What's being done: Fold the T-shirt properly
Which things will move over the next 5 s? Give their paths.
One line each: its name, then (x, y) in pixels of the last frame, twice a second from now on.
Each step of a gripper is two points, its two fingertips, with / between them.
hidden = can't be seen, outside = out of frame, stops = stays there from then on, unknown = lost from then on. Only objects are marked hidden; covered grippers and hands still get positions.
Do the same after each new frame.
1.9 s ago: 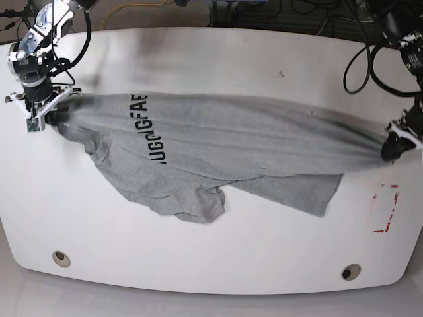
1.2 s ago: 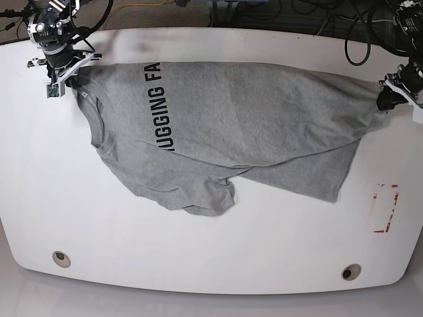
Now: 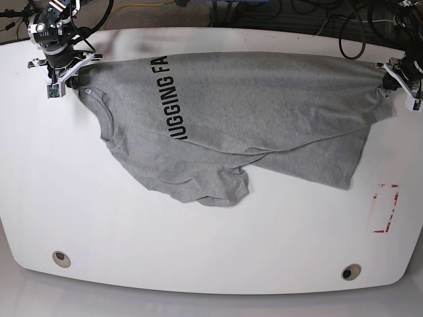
robot's left gripper: (388, 93)/(388, 93) (395, 93)/(383, 91) (396, 90)/(380, 87) (398, 90)/(381, 87) (411, 102)/(389, 101) (410, 108)/(390, 111) (403, 116)/(385, 120) (390, 125)/(371, 128) (386, 122)/(371, 124) (387, 116)/(373, 118) (382, 113)/(380, 113)

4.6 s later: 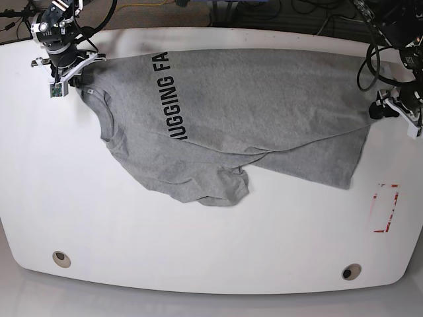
grey T-shirt: (231, 114) (231, 114) (231, 114) (231, 114) (231, 114) (231, 114) (231, 114) (231, 113) (231, 112) (231, 109) (221, 119)
robot's left gripper: (387, 115)/(373, 117) (381, 113)/(380, 114) (381, 113)/(380, 114) (381, 113)/(380, 113) (380, 114)/(380, 114) (381, 113)/(380, 114) (381, 113)/(380, 114) (381, 114)/(380, 114) (381, 116)/(380, 116) (385, 142)/(384, 142) (391, 161)/(390, 161)
robot's right gripper: (77, 85)/(75, 85) (80, 86)/(79, 86) (93, 91)/(63, 92) (87, 140)/(60, 138) (106, 158)/(81, 157) (131, 161)/(107, 163) (153, 166)/(129, 168) (147, 165)/(137, 166) (134, 153)/(133, 154) (120, 143)/(119, 143) (98, 159)/(97, 159)

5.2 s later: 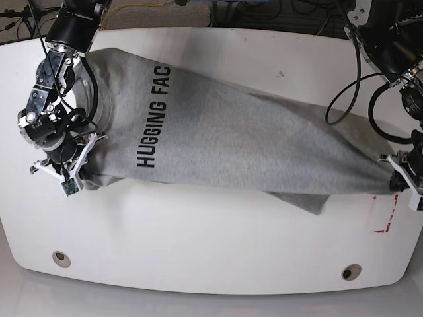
grey T-shirt: (215, 135) (216, 199) (216, 258) (213, 294) (209, 280) (207, 221) (217, 183) (221, 164) (219, 158) stops
robot's left gripper: (395, 187)/(394, 187) (399, 246)/(398, 246) outside outside outside (404, 249)/(403, 249) (393, 175)/(393, 174) (387, 138)/(386, 137) (380, 129)/(380, 128) (377, 133)/(376, 133) (369, 161)/(369, 161)
robot's right gripper: (88, 173)/(87, 173) (60, 225)/(59, 225) (33, 300)/(32, 300) outside outside (36, 208)/(35, 209) (78, 145)/(78, 145) (86, 108)/(85, 108) (93, 88)/(92, 88) (94, 82)/(93, 82) (94, 81)/(93, 82)

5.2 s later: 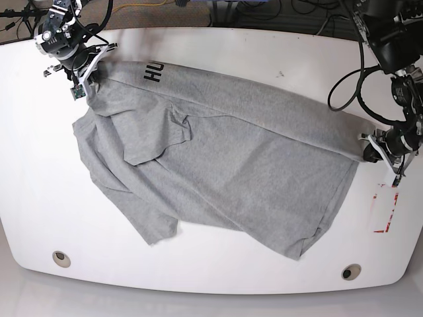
grey T-shirt: (216, 157) (216, 158) (216, 158) (216, 157) (216, 157) (216, 157) (216, 157) (217, 155) (225, 147) (241, 127) (248, 115)
robot's left gripper: (367, 165)/(366, 165) (365, 171)/(364, 171) (362, 175)/(362, 175) (365, 180)/(349, 178) (374, 181)/(358, 178) (370, 151)/(354, 149) (365, 149)/(351, 148) (353, 145)/(352, 145) (371, 122)/(370, 122) (384, 82)/(383, 82) (387, 67)/(385, 67)
robot's right gripper: (95, 79)/(94, 80) (95, 79)/(94, 80) (96, 77)/(95, 77) (96, 78)/(95, 78) (98, 78)/(93, 80) (101, 80)/(96, 81) (100, 80)/(96, 81) (99, 79)/(97, 80) (99, 78)/(98, 78) (99, 72)/(98, 73) (111, 62)/(102, 67)

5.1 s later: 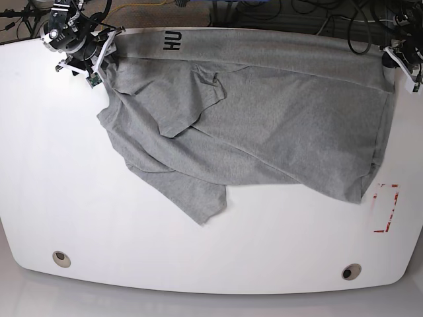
grey T-shirt: (250, 112) (250, 113) (249, 113) (249, 113) (249, 113) (249, 113) (249, 113) (248, 114) (246, 116) (244, 117) (239, 125)
robot's left gripper: (387, 67)/(386, 67) (396, 71)/(380, 67) (408, 102)/(390, 98) (402, 121)/(383, 116) (369, 154)/(349, 149) (366, 158)/(346, 155) (364, 147)/(345, 144) (365, 146)/(346, 143) (346, 124)/(329, 122) (347, 125)/(330, 124) (350, 125)/(333, 124)
robot's right gripper: (114, 60)/(98, 68) (103, 77)/(79, 87) (100, 91)/(76, 100) (104, 108)/(80, 115) (105, 149)/(83, 151) (125, 153)/(104, 156) (124, 160)/(120, 160) (118, 161)/(117, 162) (113, 162)/(112, 163) (111, 167)/(110, 167) (101, 182)/(100, 183)

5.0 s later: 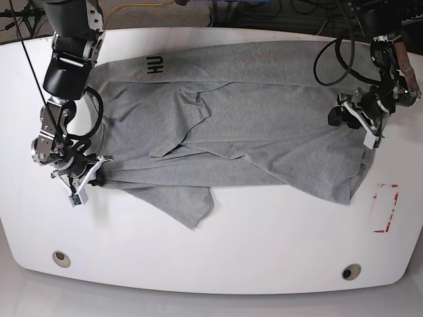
robot's left gripper: (350, 125)/(333, 124) (347, 126)/(330, 123) (341, 135)/(323, 130) (360, 174)/(341, 171) (361, 178)/(344, 177) (368, 183)/(351, 185) (353, 160)/(335, 158) (359, 161)/(341, 160) (357, 153)/(339, 151) (346, 139)/(328, 135) (346, 135)/(327, 131)
robot's right gripper: (101, 182)/(100, 183) (106, 184)/(95, 185) (113, 182)/(91, 186) (112, 194)/(89, 198) (117, 213)/(93, 213) (118, 202)/(95, 204) (105, 167)/(77, 173) (103, 166)/(76, 171) (102, 142)/(78, 147) (112, 97)/(86, 103) (128, 118)/(102, 126)

